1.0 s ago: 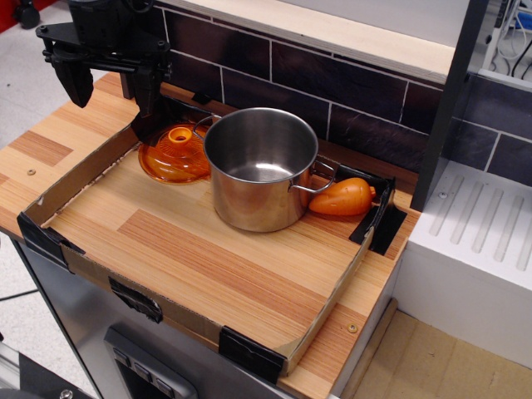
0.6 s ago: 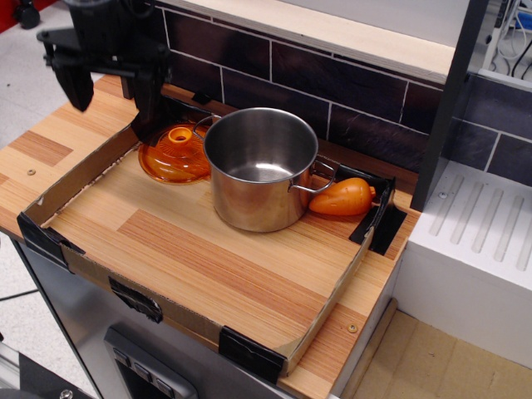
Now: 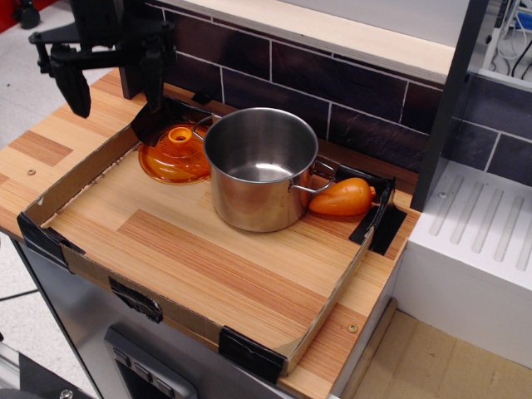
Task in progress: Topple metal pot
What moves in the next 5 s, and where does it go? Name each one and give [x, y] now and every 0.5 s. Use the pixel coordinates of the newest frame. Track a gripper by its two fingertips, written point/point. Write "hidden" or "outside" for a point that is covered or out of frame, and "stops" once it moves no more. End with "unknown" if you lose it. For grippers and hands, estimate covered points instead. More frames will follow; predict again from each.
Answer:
metal pot: [261, 170] [261, 170] [261, 170] [266, 167] [264, 166] [227, 166] [175, 175] [168, 184] [160, 193] [168, 197] [192, 189]
black robot gripper: [85, 116]/[155, 111] [144, 142]/[214, 134] [189, 179]/[244, 175] [205, 170]/[224, 165] [205, 166]/[220, 162] [174, 151]/[189, 148] [127, 155]/[143, 150] [132, 164]/[147, 159] [136, 174]/[151, 169] [164, 173]/[179, 169] [202, 187]/[219, 187]

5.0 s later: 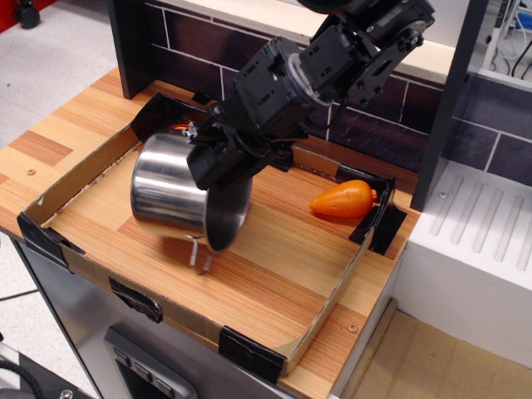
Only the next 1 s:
metal pot: [192, 189] [197, 180] [200, 174]
black robot gripper: [202, 187]/[219, 187] [203, 181]/[258, 182] [183, 139]/[255, 140]

